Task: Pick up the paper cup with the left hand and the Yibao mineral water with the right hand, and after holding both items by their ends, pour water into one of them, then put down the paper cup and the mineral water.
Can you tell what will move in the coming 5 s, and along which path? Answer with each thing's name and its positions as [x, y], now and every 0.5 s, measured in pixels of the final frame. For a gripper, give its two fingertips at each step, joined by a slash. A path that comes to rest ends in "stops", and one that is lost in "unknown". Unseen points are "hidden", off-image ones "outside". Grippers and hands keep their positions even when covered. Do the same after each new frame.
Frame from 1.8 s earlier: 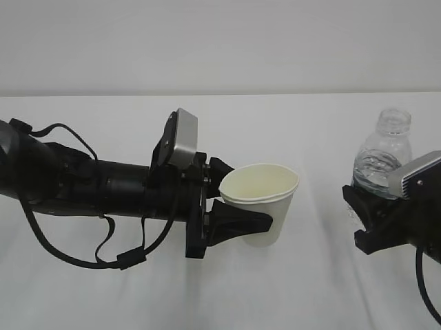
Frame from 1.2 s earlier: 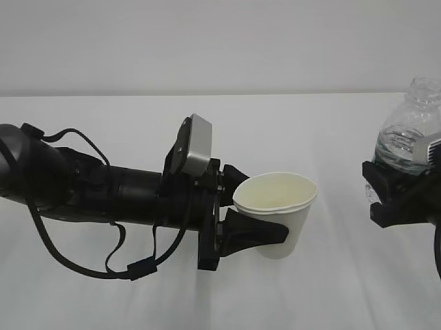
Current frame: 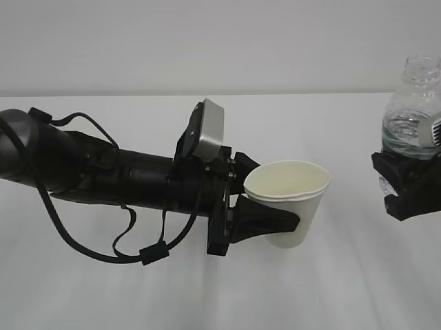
white paper cup: [287, 203] [313, 222] [315, 217] [310, 222] [309, 221] [308, 219] [312, 224] [316, 228] stops
clear plastic water bottle: [411, 131] [422, 124] [421, 133] [418, 140] [415, 144] [412, 149] [411, 152] [407, 162] [405, 162] [403, 166] [402, 170]
robot's left gripper: [290, 190]/[296, 219] [313, 208]/[319, 240] [316, 205]/[322, 236] [310, 211]/[317, 241] [310, 202]/[316, 230] [310, 207]/[316, 236] [314, 211]/[319, 241] [318, 217]/[324, 247] stops
robot's right gripper: [378, 160]/[406, 145] [393, 155]/[422, 137] [393, 162]/[422, 142] [394, 168]/[421, 145] [396, 178]/[420, 152] [398, 182]/[419, 154] [398, 183]/[418, 153] [401, 189]/[417, 158] [402, 183]/[415, 150] stops

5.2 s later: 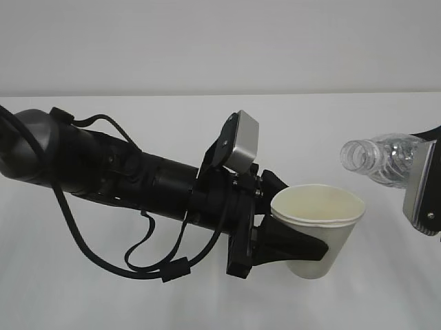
white paper cup: [316, 230] [316, 231] [316, 232] [316, 232] [316, 232] [316, 232] [319, 231] [326, 230] [332, 230] [333, 235] [335, 237]
clear plastic water bottle: [401, 162] [400, 167] [400, 168] [400, 168] [400, 169] [401, 171] [402, 173] [402, 174] [402, 175] [402, 169] [403, 168]
robot's left gripper: [318, 218]/[324, 248] [318, 219]/[323, 249] [318, 220]/[323, 250] [318, 220]/[323, 250] [318, 220]/[323, 250] [318, 220]/[323, 251] [315, 220]/[321, 249] [330, 221]/[340, 253] [331, 218]/[340, 250] [332, 221]/[341, 253] [334, 226]/[342, 258]
robot's right gripper: [405, 174]/[413, 140] [408, 178]/[412, 144] [410, 176]/[413, 141] [412, 181]/[413, 147] [415, 176]/[415, 141] [419, 181]/[416, 146] [419, 181]/[416, 147] [419, 181]/[416, 147] [421, 181]/[416, 146] [422, 176]/[416, 142] [423, 169]/[416, 135]

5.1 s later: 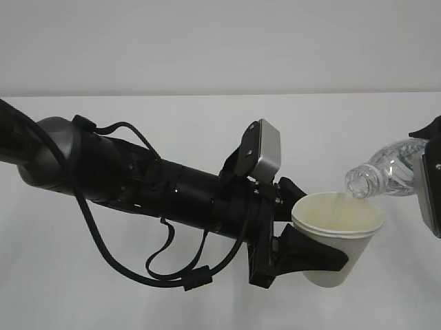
robot's right gripper: [423, 169]/[416, 135] [424, 169]/[416, 135] [424, 168]/[416, 135] [424, 168]/[416, 135] [425, 168]/[416, 135] [425, 168]/[416, 135] [425, 161]/[417, 128] stops

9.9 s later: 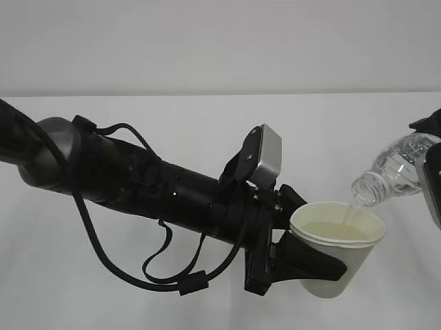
clear plastic water bottle: [406, 166] [407, 166] [407, 166] [407, 166] [406, 167] [404, 167] [402, 163] [401, 156] [399, 146] [397, 134] [396, 122]
robot's right gripper: [428, 157]/[417, 125] [429, 156]/[417, 125] [428, 156]/[417, 124] [429, 156]/[416, 124] [428, 155]/[416, 124] [426, 156]/[413, 124] [424, 156]/[413, 124] [422, 156]/[414, 122] [418, 156]/[417, 121] [412, 151]/[415, 116] [406, 144]/[414, 110]

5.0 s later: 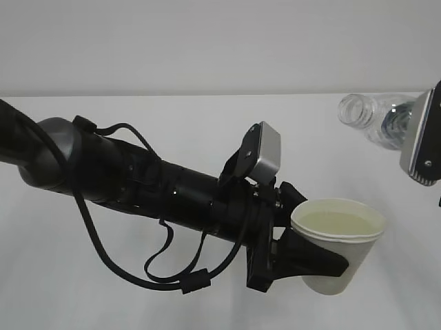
white paper cup: [336, 245] [326, 232] [321, 226] [314, 221] [284, 197] [240, 167] [194, 142] [162, 133] [153, 138] [143, 143] [138, 148]
clear plastic water bottle: [396, 122] [399, 105] [405, 94] [410, 87] stops
robot's left gripper: [338, 233]/[345, 264] [324, 217]/[331, 246] [323, 216]/[329, 244] [318, 212]/[325, 240] [287, 187]/[294, 210] [245, 159]/[252, 178] [195, 134]/[203, 151] [159, 130]/[168, 143] [145, 130]/[154, 144] [138, 138]/[147, 153] [138, 139]/[146, 154]
robot's right gripper: [406, 144]/[414, 110] [400, 139]/[414, 106] [394, 132]/[416, 105] [390, 126]/[416, 103] stops

